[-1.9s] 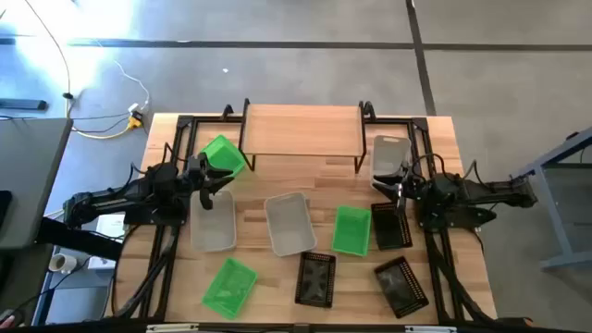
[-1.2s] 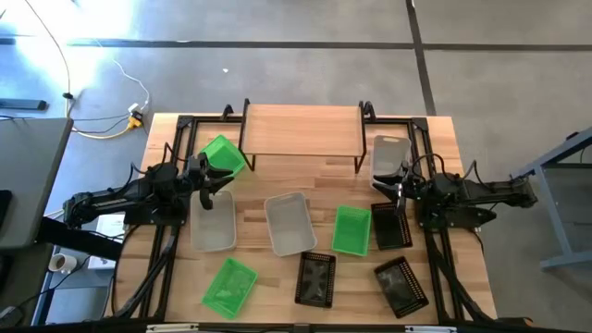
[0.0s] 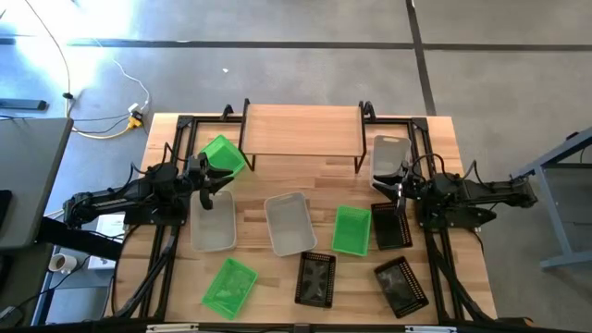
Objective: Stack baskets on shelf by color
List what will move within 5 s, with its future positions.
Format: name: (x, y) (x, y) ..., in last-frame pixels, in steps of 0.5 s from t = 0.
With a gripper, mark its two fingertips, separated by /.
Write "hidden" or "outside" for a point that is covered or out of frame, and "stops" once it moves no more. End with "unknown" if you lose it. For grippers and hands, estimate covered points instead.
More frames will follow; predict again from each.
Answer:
robot's right gripper: (371, 184)/(373, 178) (371, 184)/(373, 178) (372, 183)/(373, 178) (373, 180)/(373, 176) (390, 155)/(391, 151) (399, 155)/(403, 151) (391, 177)/(395, 171) (387, 185)/(391, 179) (389, 182)/(392, 175) (385, 186)/(389, 176) (383, 189)/(385, 179)

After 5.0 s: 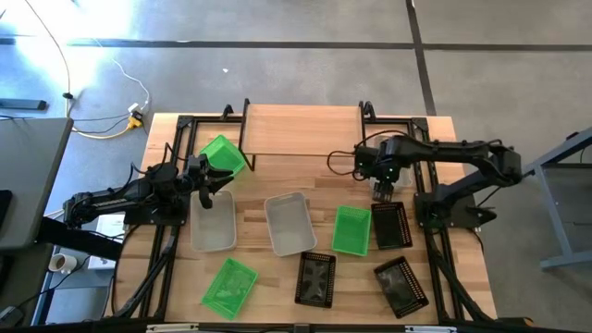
gray plastic basket: (391, 163) (391, 163) (391, 163) (397, 166) (409, 164) (415, 155) (403, 126) (377, 101) (352, 102) (339, 113) (343, 116)
robot's right gripper: (383, 189)/(385, 179) (382, 189)/(385, 179) (384, 190)/(385, 184) (391, 189)/(392, 188) (399, 184)/(399, 184) (403, 175)/(403, 175) (391, 151)/(391, 151) (368, 132)/(368, 132) (348, 135)/(348, 135) (344, 144)/(344, 144) (347, 146)/(347, 146)

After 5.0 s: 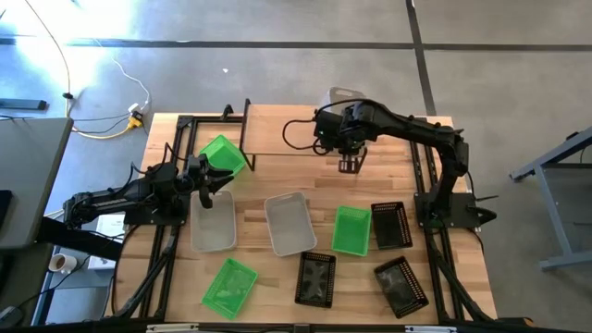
robot's right gripper: (347, 146)/(347, 146) (348, 145)/(348, 145) (347, 149)/(348, 144) (346, 151)/(347, 148) (346, 150)/(347, 149) (345, 150)/(348, 145) (341, 150)/(344, 146) (340, 146)/(344, 142) (339, 147)/(344, 142) (337, 138)/(345, 130) (334, 134)/(343, 127)

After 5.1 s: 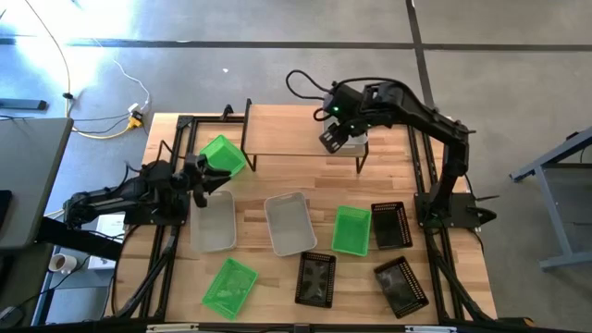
robot's left gripper: (231, 173)/(231, 178) (222, 165)/(223, 170) (225, 164)/(227, 170) (225, 167)/(227, 172) (214, 158)/(219, 159) (207, 161)/(212, 159) (205, 163)/(211, 160) (208, 166)/(213, 163) (207, 169)/(212, 166) (210, 167)/(210, 167) (206, 155)/(206, 155)
robot's right gripper: (333, 135)/(342, 127) (331, 136)/(339, 128) (335, 131)/(344, 123) (348, 121)/(356, 112) (348, 121)/(355, 110) (347, 121)/(353, 109) stops

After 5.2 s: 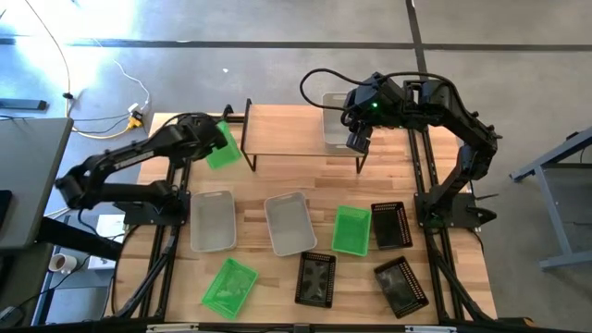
green plastic basket: (217, 145) (213, 125) (208, 105) (222, 102) (249, 109) (263, 120) (264, 124) stops
robot's left gripper: (204, 150)/(204, 150) (194, 135)/(194, 135) (190, 109)/(190, 109) (210, 89)/(210, 89) (242, 107)/(242, 107) (248, 120)/(248, 120) (251, 123)/(251, 123) (247, 123)/(249, 123) (242, 119)/(246, 119) (236, 114)/(240, 115) (237, 139)/(239, 141)
robot's right gripper: (345, 120)/(350, 108) (345, 120)/(350, 108) (345, 119)/(351, 108) (345, 119)/(351, 108) (345, 119)/(351, 108) (345, 119)/(351, 108) (345, 120)/(351, 108) (345, 120)/(351, 108) (345, 120)/(351, 108) (341, 137)/(346, 126) (330, 182)/(336, 172)

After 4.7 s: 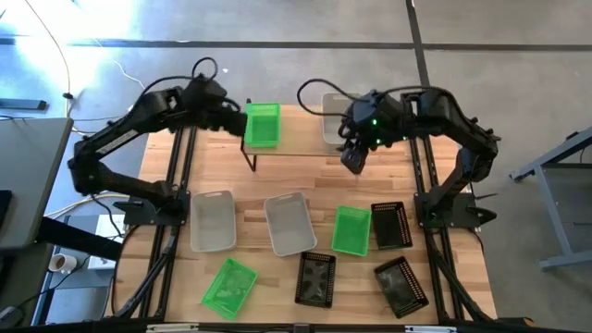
black mesh basket: (401, 287) (401, 287) (401, 287) (401, 287) (401, 287) (401, 287) (400, 286) (397, 289) (370, 288) (345, 240) (321, 181)
robot's left gripper: (236, 120)/(239, 121) (237, 147)/(239, 150) (238, 156)/(239, 159) (238, 156)/(239, 159) (239, 157)/(240, 160) (242, 159)/(244, 162) (245, 160)/(247, 163) (245, 160)/(247, 163) (245, 160)/(247, 163) (233, 160)/(235, 164) (226, 152)/(228, 156)
robot's right gripper: (338, 150)/(343, 140) (325, 209)/(330, 198) (342, 265)/(345, 252) (367, 298)/(368, 283) (405, 313)/(402, 299) (412, 319)/(408, 306) (411, 313)/(408, 301) (402, 315)/(402, 313) (365, 313)/(365, 312) (328, 272)/(328, 272) (299, 206)/(299, 206)

